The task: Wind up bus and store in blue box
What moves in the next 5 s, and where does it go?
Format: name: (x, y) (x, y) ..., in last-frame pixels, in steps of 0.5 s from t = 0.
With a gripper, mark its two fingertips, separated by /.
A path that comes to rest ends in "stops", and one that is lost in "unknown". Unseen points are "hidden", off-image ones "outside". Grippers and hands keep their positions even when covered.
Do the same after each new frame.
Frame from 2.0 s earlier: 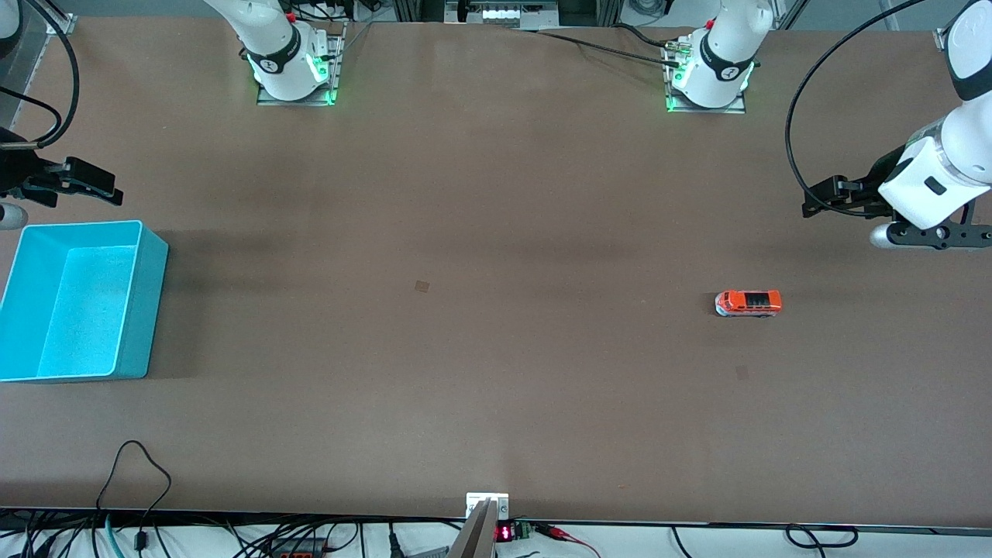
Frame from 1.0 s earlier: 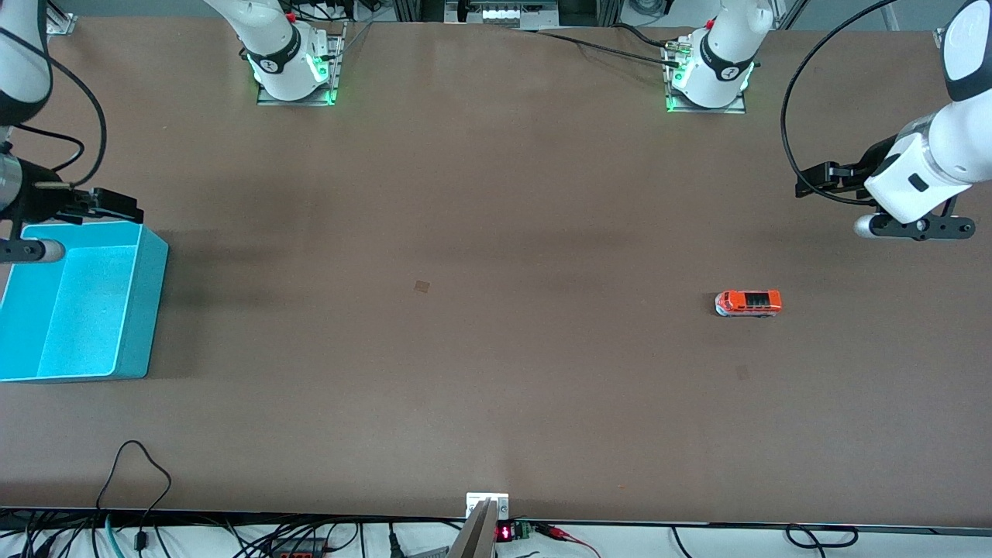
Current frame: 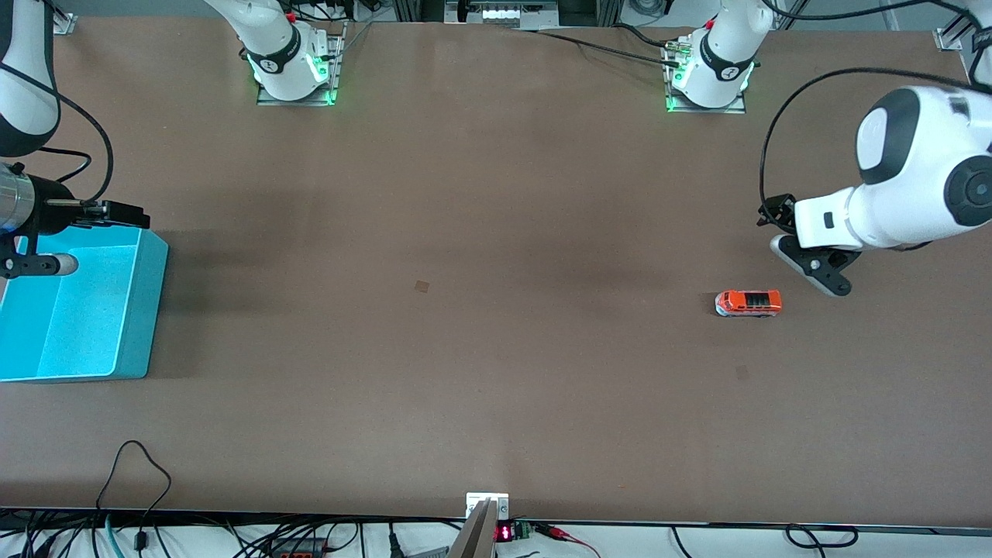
orange toy bus: (749, 302) (749, 302) (749, 302) (749, 302) (749, 302) (750, 302) (782, 300) (809, 298) (817, 298) (784, 298) (727, 298)
robot's left gripper: (762, 221)/(801, 251) (760, 265)/(778, 305) (749, 281)/(758, 321) (747, 283)/(755, 322) (744, 292)/(748, 314) (745, 292)/(749, 314) (778, 290)/(783, 312) (814, 288)/(819, 309) (815, 288)/(820, 310) (808, 275)/(811, 309) (818, 267)/(819, 308)
robot's right gripper: (90, 218)/(144, 218) (92, 219)/(146, 218) (93, 218)/(147, 218) (94, 217)/(148, 216) (96, 217)/(149, 216) (106, 218)/(158, 217) (114, 209)/(165, 206) (101, 223)/(155, 220) (105, 231)/(159, 228) stops

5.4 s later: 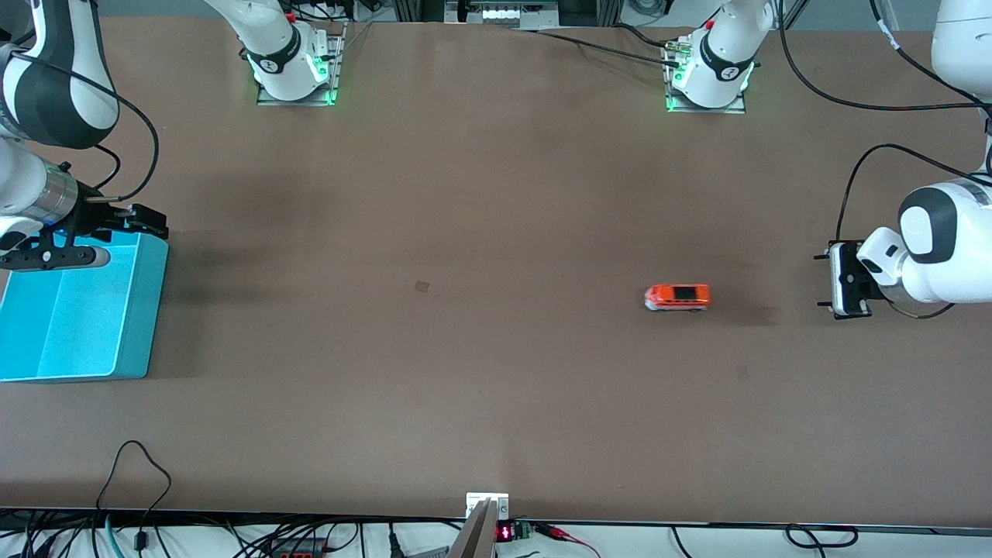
orange toy bus: (677, 298) (538, 298) (377, 298) (239, 298) (186, 298) stops
robot's left gripper: (817, 260)/(820, 301) (829, 251)/(837, 294) (833, 236)/(852, 279) (833, 224)/(858, 266) (832, 209)/(871, 245) (806, 194)/(862, 215) (811, 233)/(875, 245) (796, 217)/(855, 228) stops
robot's right gripper: (109, 233)/(162, 229) (109, 233)/(162, 229) (108, 234)/(161, 229) (109, 234)/(162, 229) (113, 242)/(163, 223) (127, 263)/(162, 226) (145, 295)/(165, 252) (162, 313)/(175, 271) (176, 313)/(189, 274) (175, 312)/(188, 274) (185, 308)/(192, 284)

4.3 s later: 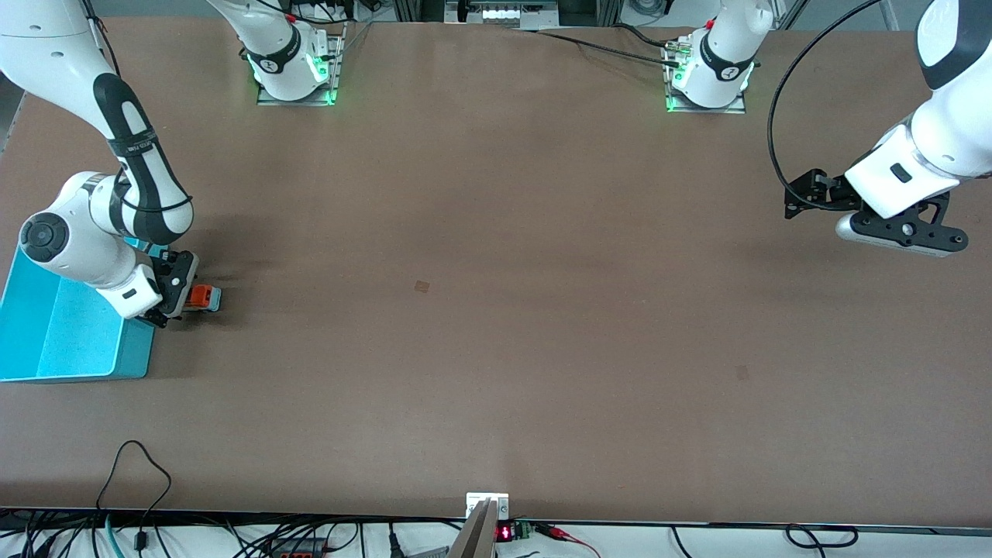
orange toy bus: (186, 298) (186, 298) (186, 299) (188, 314) (153, 320) (97, 302) (90, 285) (102, 279) stops
robot's right gripper: (176, 312)/(189, 273) (179, 312)/(191, 277) (185, 307)/(192, 285) (186, 314)/(200, 294) (149, 330)/(174, 314) (70, 304)/(98, 296) (85, 284)/(109, 282) (92, 277)/(115, 277) (95, 274)/(118, 274) (75, 282)/(114, 283) (34, 282)/(80, 276)

